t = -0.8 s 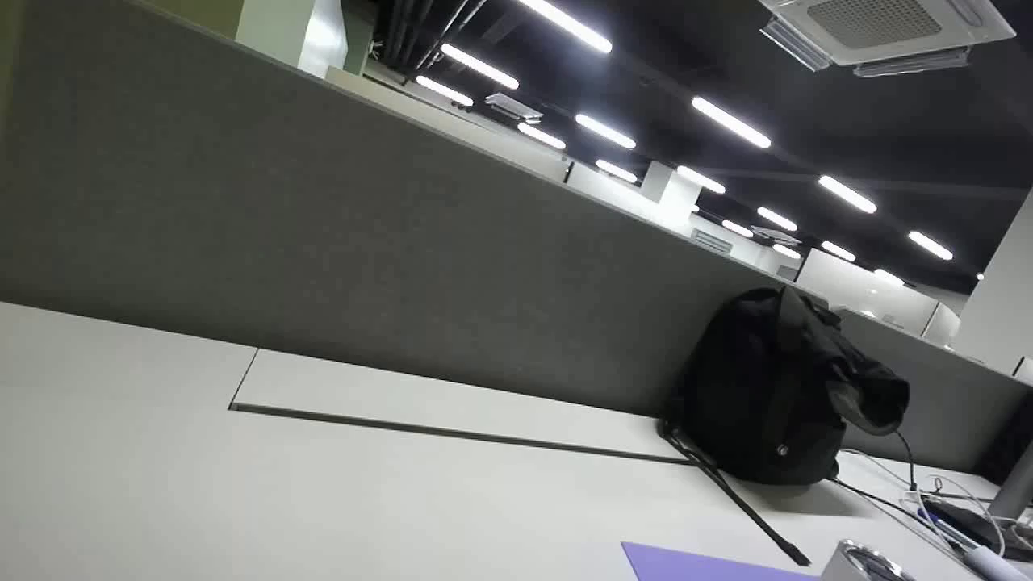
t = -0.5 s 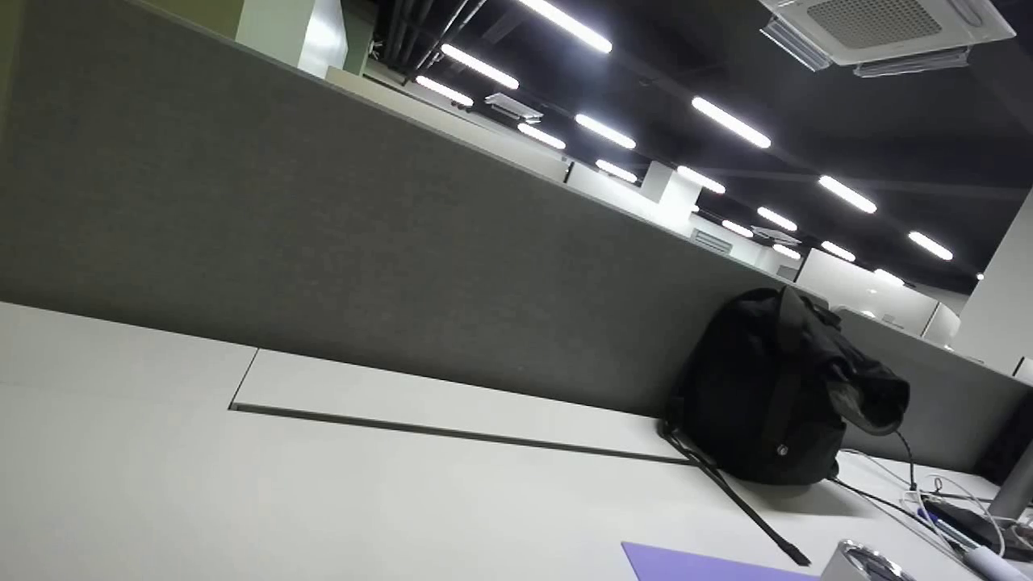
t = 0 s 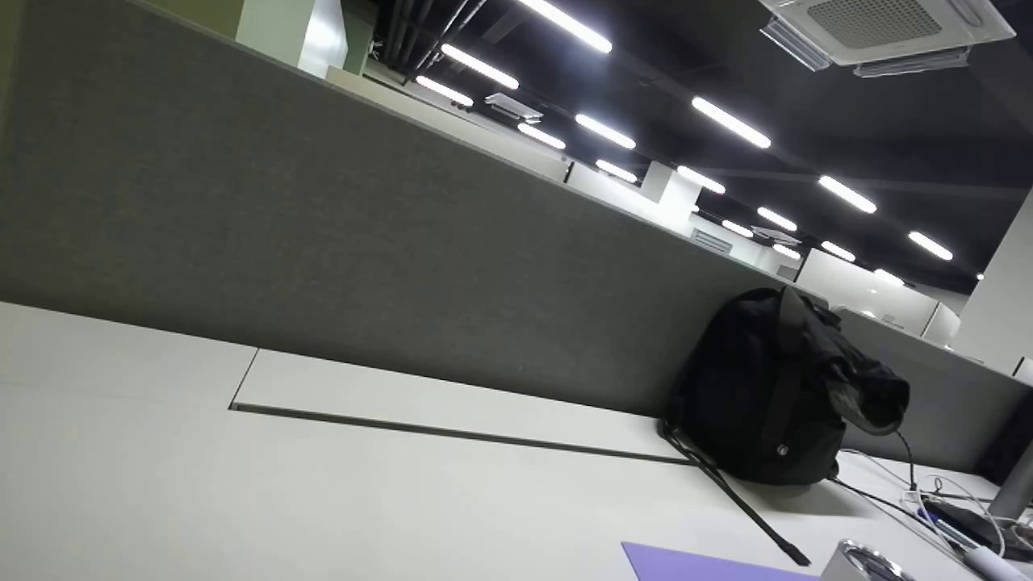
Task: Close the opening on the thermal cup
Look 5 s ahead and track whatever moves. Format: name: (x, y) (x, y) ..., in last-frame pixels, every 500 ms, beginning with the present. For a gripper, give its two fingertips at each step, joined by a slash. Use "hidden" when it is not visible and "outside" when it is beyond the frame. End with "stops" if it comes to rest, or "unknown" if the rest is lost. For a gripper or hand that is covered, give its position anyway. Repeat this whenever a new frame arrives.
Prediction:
gripper: outside outside outside outside outside (991, 409)/(978, 437) (938, 454)/(937, 458) (926, 490)/(926, 490) (912, 530)/(912, 530) (897, 560)/(897, 561) (891, 563)/(890, 564)

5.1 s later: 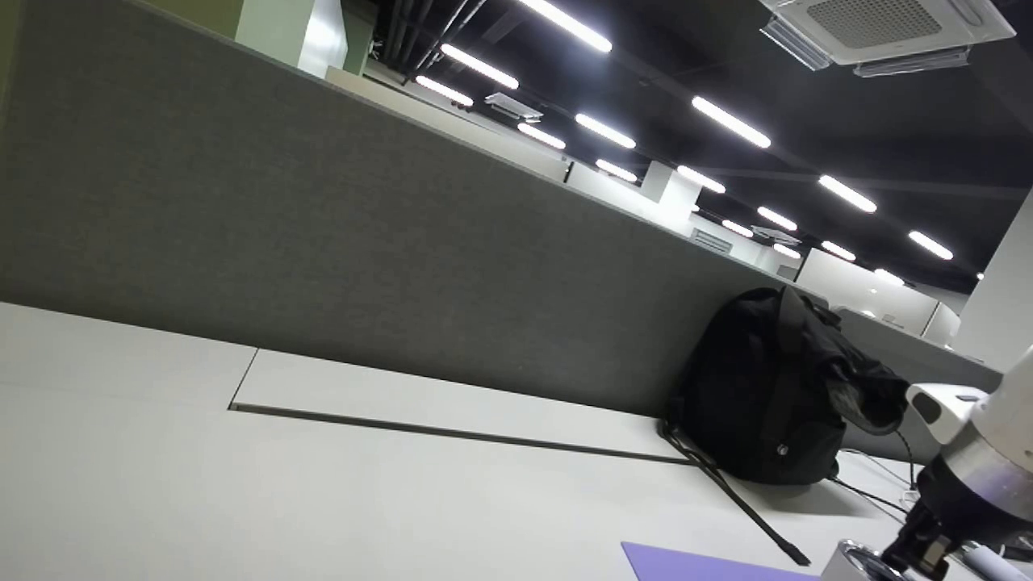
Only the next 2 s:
gripper: (890, 563)/(890, 563) (884, 568)/(884, 569) (882, 570)/(882, 571) (882, 569)/(882, 570) (867, 468)/(867, 468)

